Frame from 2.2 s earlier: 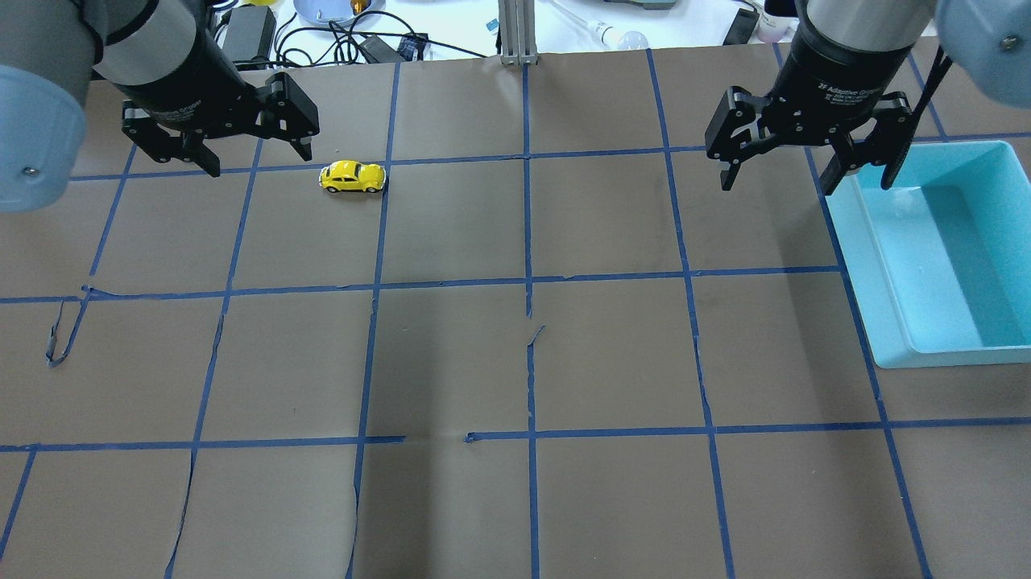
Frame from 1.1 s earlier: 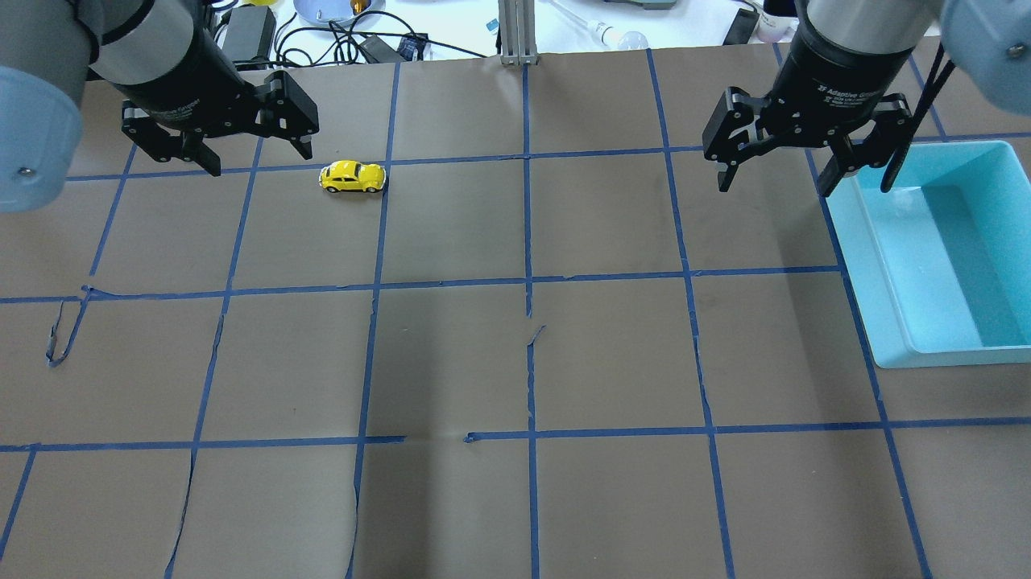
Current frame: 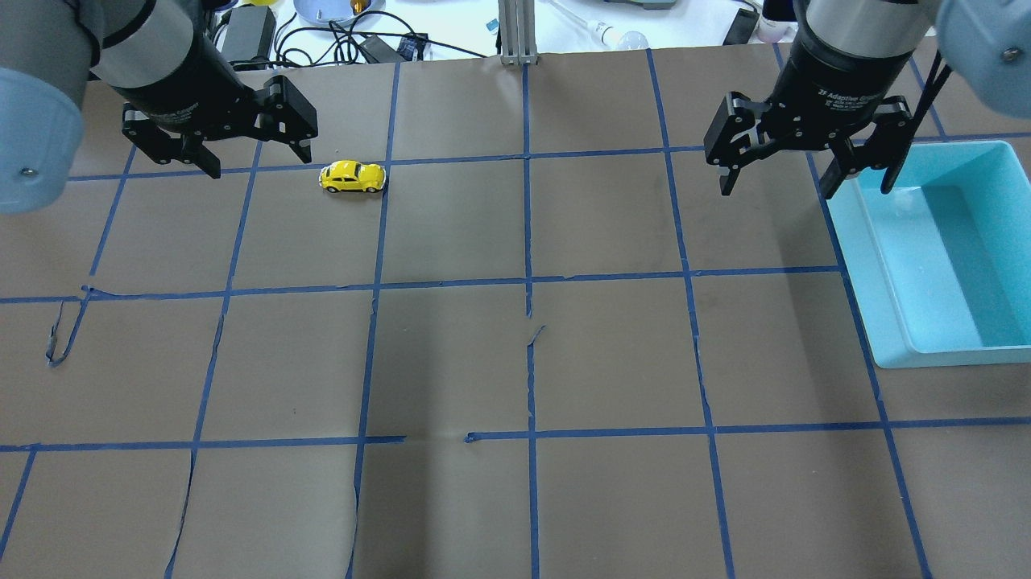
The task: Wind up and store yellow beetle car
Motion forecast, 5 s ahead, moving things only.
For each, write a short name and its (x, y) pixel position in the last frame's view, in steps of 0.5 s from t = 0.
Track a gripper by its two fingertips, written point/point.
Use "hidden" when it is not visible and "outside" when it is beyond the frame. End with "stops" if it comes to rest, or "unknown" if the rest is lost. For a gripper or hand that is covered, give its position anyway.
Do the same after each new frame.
robot's left gripper: (227, 170)/(308, 155) (227, 170)/(308, 155) (229, 165)/(309, 158) (261, 161)/(328, 172) (286, 147)/(332, 176) (307, 125)/(332, 163) (324, 137)/(335, 175) (342, 150)/(336, 192) (349, 153)/(340, 194) (351, 160)/(343, 197) (351, 167)/(346, 190)

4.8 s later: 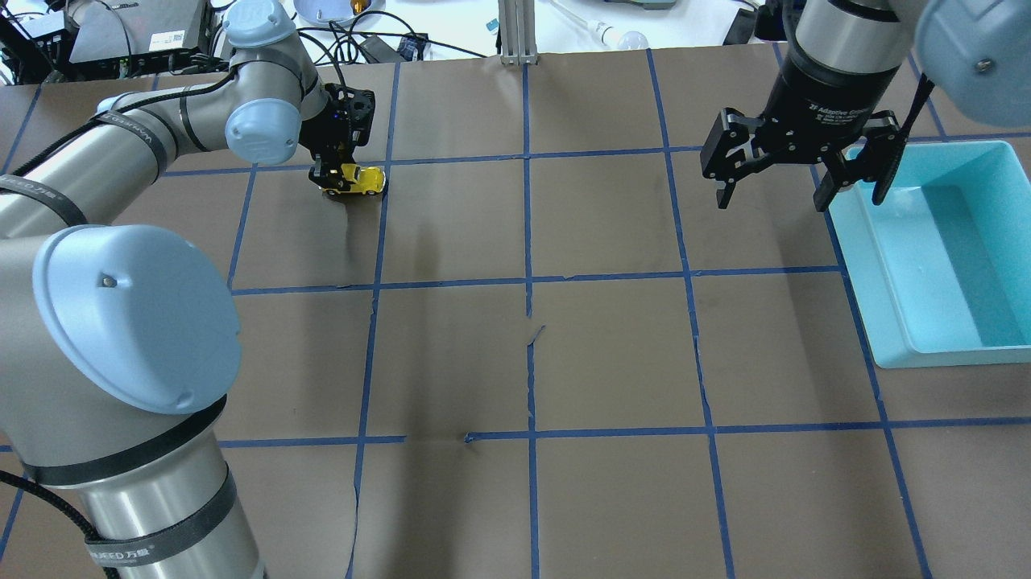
yellow beetle toy car: (353, 180) (353, 180) (353, 180) (353, 180) (352, 180) (348, 180) (341, 181) (334, 182) (330, 182) (329, 182) (321, 182)
robot's left gripper: (351, 168)/(346, 191) (351, 165)/(346, 188) (350, 164)/(346, 186) (350, 166)/(346, 185) (350, 167)/(346, 185) (345, 168)/(342, 186) (341, 170)/(338, 187) (332, 170)/(329, 188) (327, 170)/(324, 188) (327, 170)/(323, 188) (319, 170)/(316, 188)

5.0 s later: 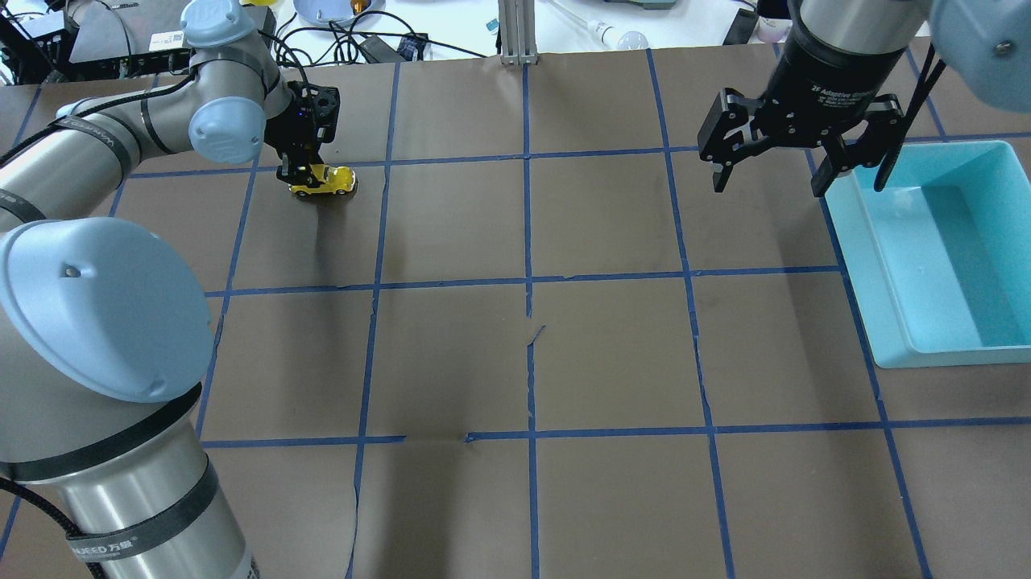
yellow beetle toy car: (322, 182) (313, 182) (310, 182) (306, 182) (303, 182) (301, 183) (322, 182) (367, 179) (413, 175) (497, 170) (617, 164)
robot's left gripper: (320, 170)/(317, 188) (311, 170)/(308, 188) (309, 171)/(306, 188) (302, 171)/(299, 189) (300, 172)/(298, 189) (299, 172)/(297, 190) (295, 171)/(293, 189) (294, 162)/(290, 189) (291, 150)/(286, 192) stops
robot's right gripper: (721, 186)/(811, 190) (721, 175)/(810, 180) (722, 171)/(812, 175) (721, 174)/(810, 177) (719, 172)/(808, 176) (719, 171)/(807, 175) (721, 166)/(810, 169) stops

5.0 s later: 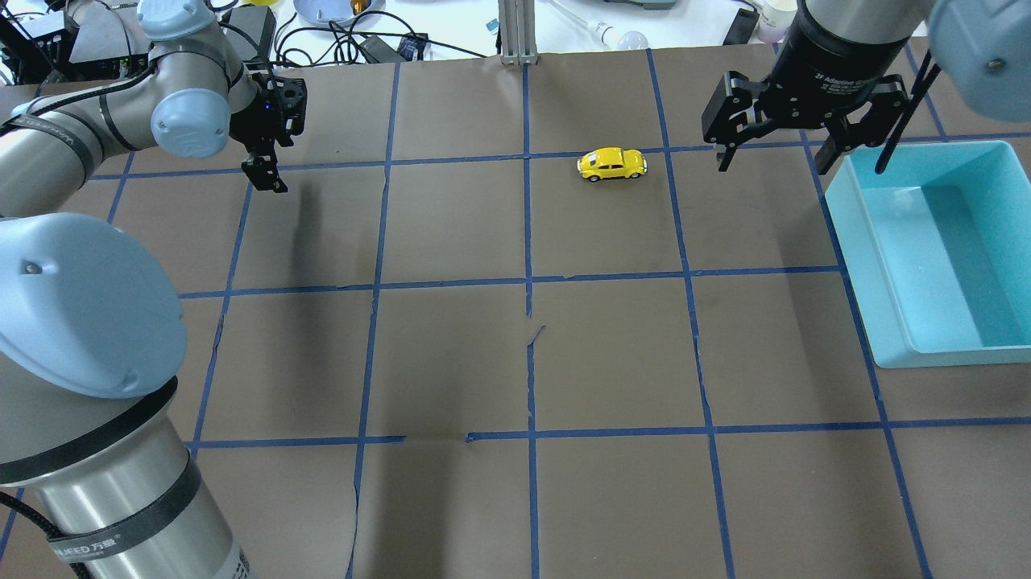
yellow beetle toy car: (612, 164) (652, 161) (652, 161) (652, 161) (652, 161) (652, 161) (652, 161) (652, 162) (652, 164) (655, 164) (707, 143)
robot's left gripper: (290, 149)/(285, 191) (298, 144)/(304, 186) (306, 129)/(336, 171) (303, 141)/(359, 175) (254, 169)/(333, 177) (244, 169)/(325, 171) stops
robot's right gripper: (725, 164)/(815, 168) (728, 166)/(817, 170) (709, 165)/(788, 160) (688, 163)/(741, 131) (683, 168)/(707, 121) (678, 174)/(685, 124) (661, 167)/(666, 120) (654, 171)/(658, 126) (651, 180)/(654, 140) (655, 178)/(656, 156) (702, 156)/(702, 132)

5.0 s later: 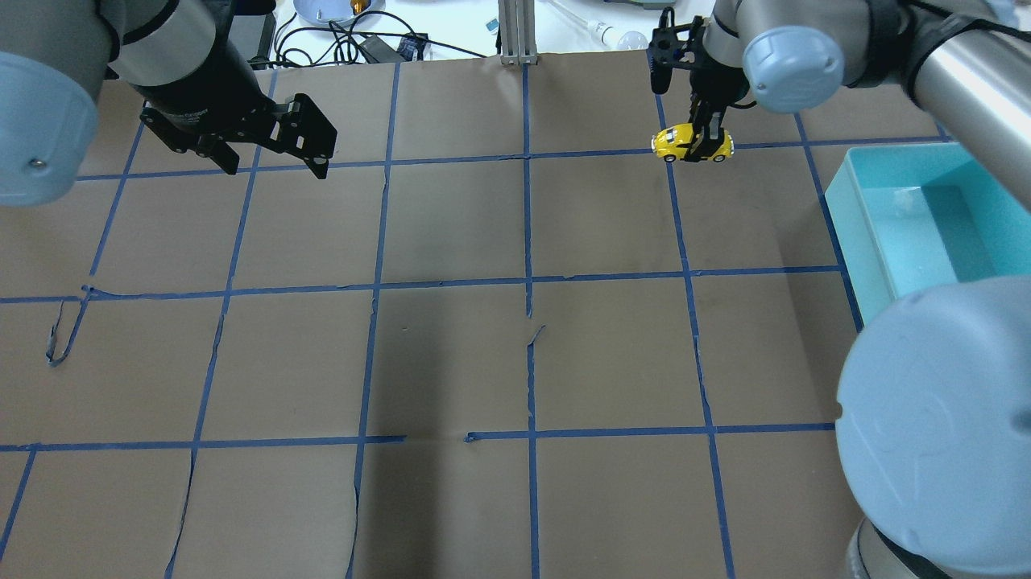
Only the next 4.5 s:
yellow beetle toy car: (693, 143) (845, 137) (896, 186) (935, 240) (921, 261) (919, 267) stops
robot's right gripper: (692, 158)/(692, 135) (846, 151)/(842, 127) (943, 192)/(930, 168) (949, 251)/(935, 227) (934, 274)/(921, 251) (947, 275)/(924, 230) (983, 228)/(989, 175) (918, 202)/(975, 174) (778, 183)/(855, 179) (727, 191)/(811, 193)

